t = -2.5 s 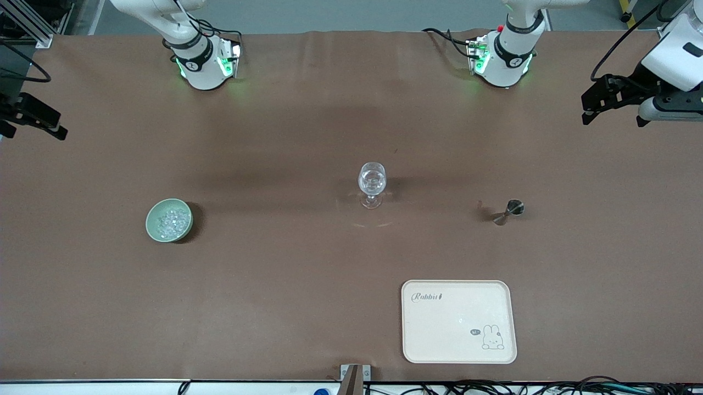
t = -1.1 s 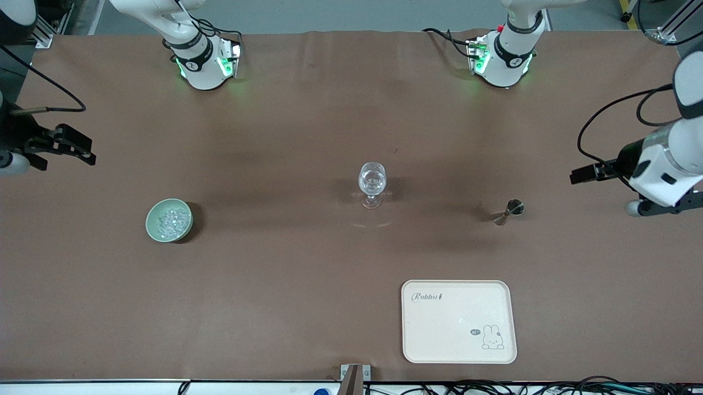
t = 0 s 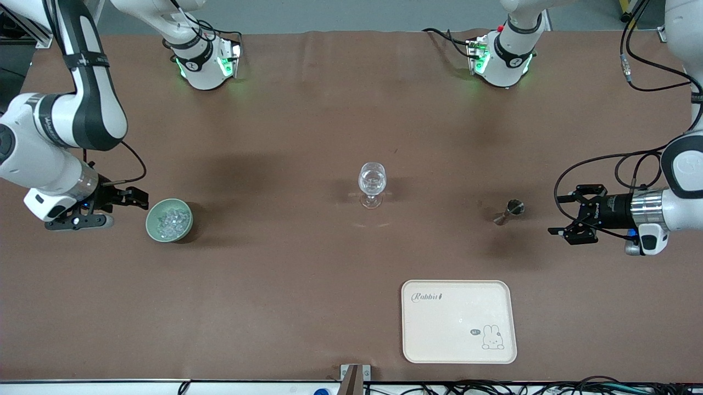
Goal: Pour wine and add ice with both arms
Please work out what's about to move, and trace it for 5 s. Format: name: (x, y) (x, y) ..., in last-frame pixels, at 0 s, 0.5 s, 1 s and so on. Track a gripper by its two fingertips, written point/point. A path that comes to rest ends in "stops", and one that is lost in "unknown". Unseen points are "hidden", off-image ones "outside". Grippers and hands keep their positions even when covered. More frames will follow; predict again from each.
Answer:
robot's left gripper: (550, 230)/(557, 201) (543, 234)/(547, 205) (533, 237)/(534, 209) (522, 234)/(523, 209) (513, 227)/(516, 205) (508, 224)/(511, 203) (506, 221)/(509, 203) (505, 220)/(508, 204) (504, 220)/(506, 205) (503, 218)/(505, 206) (502, 216)/(502, 209)
robot's right gripper: (112, 209)/(145, 206) (124, 216)/(155, 213) (140, 223)/(169, 222) (159, 220)/(186, 221) (165, 218)/(188, 220) (163, 216)/(185, 217) (161, 214)/(185, 216) (149, 214)/(171, 217) (151, 214)/(169, 216) (159, 216)/(167, 217) (156, 216)/(163, 217)

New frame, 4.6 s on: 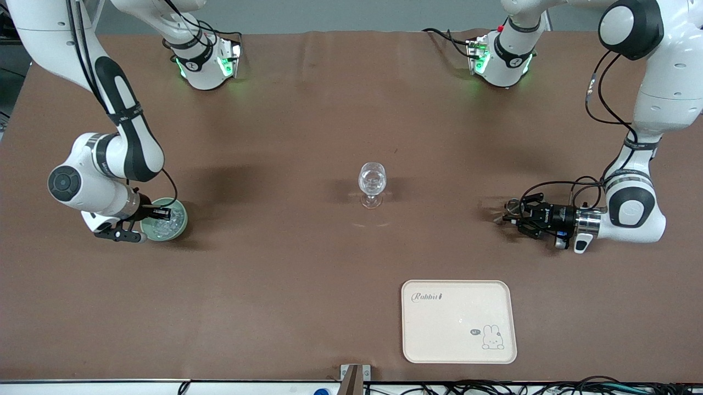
metal jigger: (506, 213) (505, 212) (499, 212) (492, 208) (465, 199) (433, 191) (409, 184) (401, 175) (394, 173) (390, 171) (389, 171)
clear ice cube: (167, 218) (157, 218) (129, 215) (88, 204) (58, 182) (44, 152) (53, 148) stops
robot's left gripper: (503, 218)/(505, 206) (502, 215)/(502, 209) (494, 215)/(495, 209) (486, 214)/(488, 207) (460, 204)/(462, 197) (427, 196)/(429, 188) (405, 188)/(406, 181) (402, 181)/(404, 174) (394, 178)/(395, 171) stops
robot's right gripper: (160, 216)/(167, 217) (154, 215)/(161, 216) (123, 210)/(131, 211) (81, 198)/(90, 199) (46, 178)/(56, 179) (39, 146)/(49, 146) (48, 143)/(58, 142) stops

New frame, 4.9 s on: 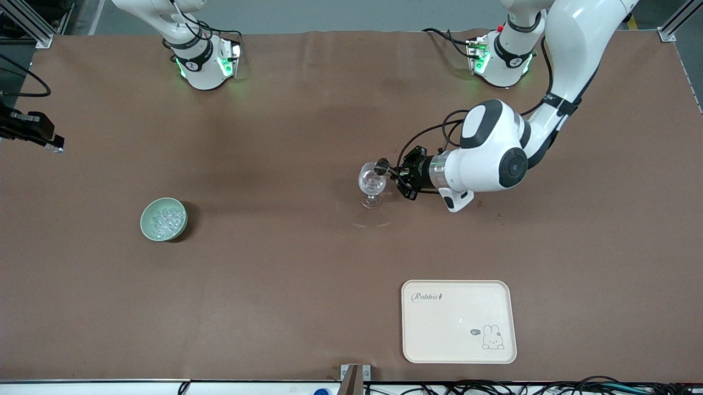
metal jigger: (389, 171) (388, 170) (388, 171) (402, 186) (425, 209) (467, 242) (505, 239) (511, 249) (516, 259) (509, 276) (498, 293)
clear ice cube: (58, 149) (58, 149) (59, 150) (60, 150) (62, 149) (63, 149) (78, 154) (166, 170) (253, 186) (303, 186) (346, 182)
robot's left gripper: (393, 177)/(394, 170) (392, 177)/(393, 170) (392, 178)/(394, 171) (389, 180)/(391, 173) (426, 218)/(426, 210) (464, 251)/(463, 243) (500, 245)/(499, 238) (507, 239)/(506, 232) (512, 264)/(510, 257) (501, 296)/(498, 288) (489, 312)/(486, 305)
robot's right gripper: (52, 143)/(62, 143) (52, 143)/(62, 143) (52, 144)/(62, 143) (54, 144)/(64, 144) (56, 144)/(66, 144) (57, 144)/(66, 144) (72, 148)/(82, 148) (153, 166)/(162, 167) (253, 181)/(261, 183) (331, 183)/(339, 185) (362, 170)/(369, 172)

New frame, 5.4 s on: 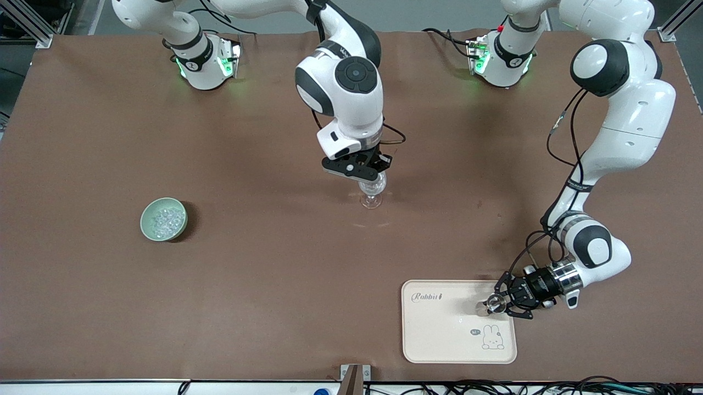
robot's left gripper: (488, 312)/(485, 305) (490, 317)/(483, 302) (505, 325)/(489, 294) (527, 304)/(518, 272) (547, 285)/(548, 254) (549, 259)/(566, 232) (547, 239)/(577, 219) (570, 210)/(614, 198) (587, 160)/(638, 153) (586, 132)/(633, 125) (586, 123)/(632, 118)
robot's right gripper: (361, 171)/(369, 173) (362, 171)/(376, 174) (350, 170)/(382, 178) (274, 201)/(310, 209) (149, 213)/(188, 220) (41, 199)/(82, 204) (30, 160)/(73, 164) (24, 153)/(68, 155) (8, 151)/(54, 154) stops

